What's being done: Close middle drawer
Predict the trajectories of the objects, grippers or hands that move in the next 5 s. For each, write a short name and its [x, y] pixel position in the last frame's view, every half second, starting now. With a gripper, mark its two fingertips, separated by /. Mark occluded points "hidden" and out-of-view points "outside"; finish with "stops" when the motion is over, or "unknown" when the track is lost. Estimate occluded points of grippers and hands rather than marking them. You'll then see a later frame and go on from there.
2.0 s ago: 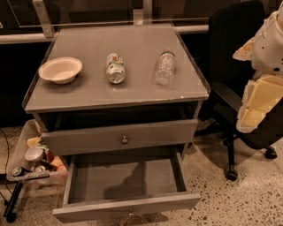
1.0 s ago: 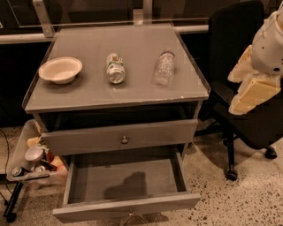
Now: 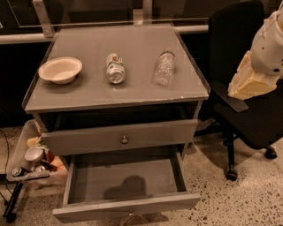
robot gripper: [229, 90]/[230, 95] [216, 121]/[217, 127] [198, 158]/[199, 164] [182, 189]/[184, 195] [177, 203]/[179, 208] [171, 216]/[173, 221] [161, 222]/[163, 224] [154, 222]/[157, 224] [152, 220]/[154, 223] [151, 217]/[154, 220] [151, 213]/[153, 216]

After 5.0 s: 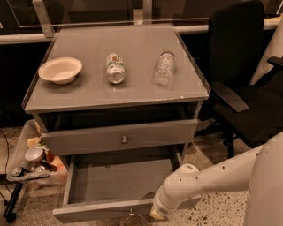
gray wooden drawer with metal knob: [126, 185] [126, 181] [126, 180] [125, 176] [125, 171] [125, 168] [125, 164] [124, 159] [124, 157] [124, 154] [124, 153]
robot gripper: [151, 213]/[153, 216] [150, 209]/[153, 212] [150, 207]/[153, 210] [150, 202]/[152, 206] [150, 198]/[153, 201] [154, 186]/[155, 189] [156, 179]/[157, 182] [156, 175]/[158, 178] [156, 168]/[158, 171] [157, 166]/[158, 169] [157, 163]/[159, 166]

